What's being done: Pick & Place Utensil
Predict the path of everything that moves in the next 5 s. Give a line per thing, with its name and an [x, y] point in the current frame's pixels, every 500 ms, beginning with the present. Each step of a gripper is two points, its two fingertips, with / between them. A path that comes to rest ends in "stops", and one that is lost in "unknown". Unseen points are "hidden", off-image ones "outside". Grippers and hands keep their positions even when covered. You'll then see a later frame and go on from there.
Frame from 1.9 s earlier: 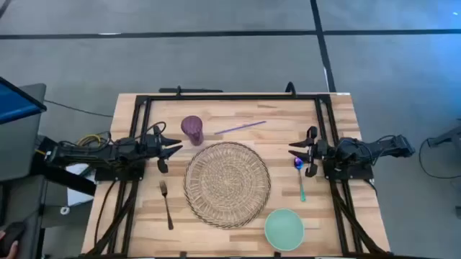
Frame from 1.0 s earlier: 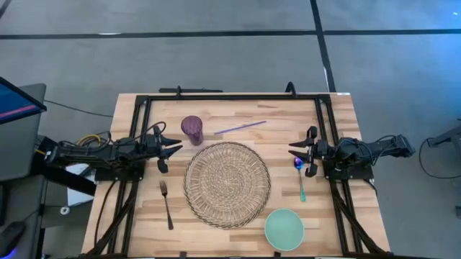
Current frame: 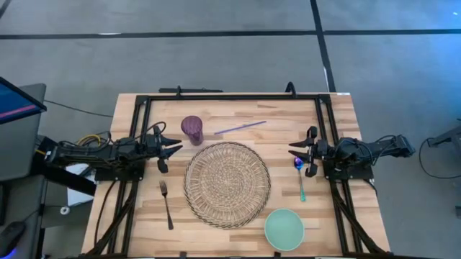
robot's left gripper: [182, 142]/[182, 146] [182, 142]/[182, 146] [182, 142]/[182, 146] [182, 142]/[182, 146] [182, 142]/[182, 146] [182, 144]/[183, 148] [182, 143]/[182, 147] [183, 146]/[183, 150] [202, 156]/[201, 160] [207, 153]/[207, 158] [207, 153]/[207, 157]
robot's right gripper: [289, 150]/[289, 145] [289, 150]/[289, 145] [289, 150]/[289, 145] [289, 150]/[289, 145] [289, 150]/[289, 145] [289, 150]/[289, 145] [289, 150]/[289, 144] [296, 145]/[296, 140] [303, 140]/[304, 133] [301, 153]/[300, 144] [266, 178]/[263, 168]

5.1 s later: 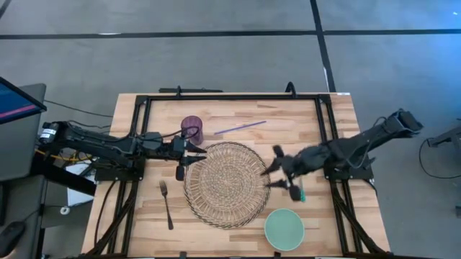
green bowl: [285, 229] [285, 229] [284, 229] [276, 225] [250, 207] [238, 203] [231, 203] stops
robot's right gripper: [264, 187]/[261, 178] [281, 214]/[281, 205] [282, 214]/[283, 205] [282, 212]/[282, 212] [246, 188]/[246, 187] [234, 191]/[234, 191] [230, 186]/[229, 186] [230, 187]/[229, 184] [230, 180]/[230, 177] [249, 175]/[249, 171] [269, 175]/[270, 172]

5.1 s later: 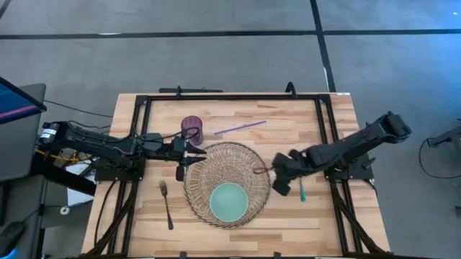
iridescent spoon: [300, 176] [300, 176] [301, 177] [303, 177] [304, 178] [273, 182] [253, 198] [246, 205] [243, 203] [241, 200] [240, 199]
robot's left gripper: [207, 153]/[206, 158] [207, 153]/[206, 158] [207, 153]/[206, 158] [207, 153]/[206, 158] [207, 153]/[206, 158] [207, 165]/[206, 170] [211, 194]/[210, 195] [210, 199]/[210, 199] [214, 196]/[214, 196] stops
robot's right gripper: [276, 177]/[278, 174] [291, 182]/[293, 180] [299, 175]/[302, 174] [299, 179]/[301, 177] [304, 179]/[304, 179] [282, 181]/[282, 181] [253, 198]/[253, 198] [242, 214]/[243, 213] [243, 202]/[243, 202] stops

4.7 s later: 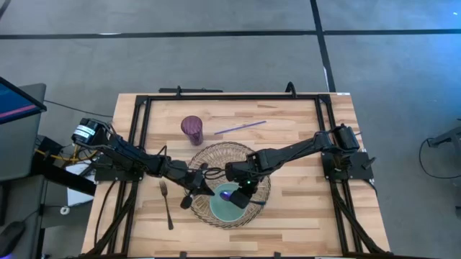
robot's left gripper: [214, 196]/[214, 196] [214, 198]/[214, 198] [215, 198]/[215, 199] [215, 198]/[215, 198] [216, 197]/[216, 197] [215, 173]/[215, 176] [213, 155]/[214, 159] [183, 177]/[185, 180] [165, 200]/[169, 201] [164, 207]/[168, 208] [169, 206]/[173, 206]
robot's right gripper: [242, 201]/[243, 200] [242, 201]/[242, 200] [242, 202]/[243, 201] [242, 202]/[243, 200] [235, 195]/[235, 193] [240, 160]/[240, 158] [237, 142]/[237, 140] [239, 142]/[239, 141] [239, 143]/[239, 141] [237, 138]/[237, 137] [238, 137]/[238, 135]

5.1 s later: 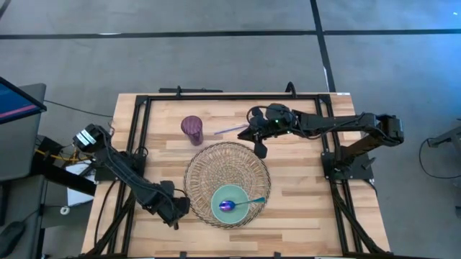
black fork: [171, 204] [169, 204] [181, 205] [199, 208] [214, 210] [215, 210] [217, 207] [217, 209] [219, 206] [221, 206] [222, 205]
robot's left gripper: [170, 207]/[174, 208] [173, 208]/[174, 208] [184, 208]/[184, 208] [207, 213]/[207, 213] [210, 215]/[211, 215] [210, 218]/[210, 218] [212, 212]/[213, 212] [210, 216]/[210, 216] [212, 213]/[213, 213] [214, 213]/[215, 213] [216, 210]/[217, 210]
robot's right gripper: [238, 138]/[238, 136] [237, 139]/[237, 137] [237, 138]/[236, 137] [237, 144]/[237, 144] [237, 167]/[237, 167] [231, 184]/[231, 184] [229, 191]/[229, 191] [230, 199]/[230, 199] stops

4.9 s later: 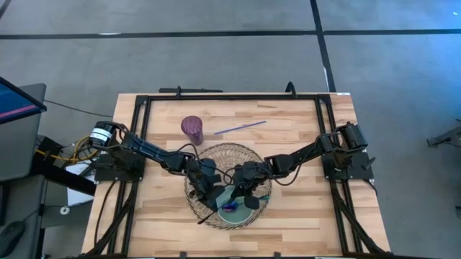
robot's left gripper: [216, 211]/[216, 211] [216, 210]/[217, 210] [217, 209]/[218, 210] [217, 209]/[218, 210] [219, 208]/[219, 208] [223, 175]/[223, 176] [221, 143]/[221, 145] [213, 125]/[213, 127] [202, 131]/[202, 134] stops
robot's right gripper: [231, 198]/[231, 198] [231, 198]/[231, 198] [231, 198]/[231, 198] [230, 197]/[230, 197] [232, 193]/[232, 193] [229, 167]/[229, 167] [228, 155]/[228, 155] [229, 155]/[228, 149] stops

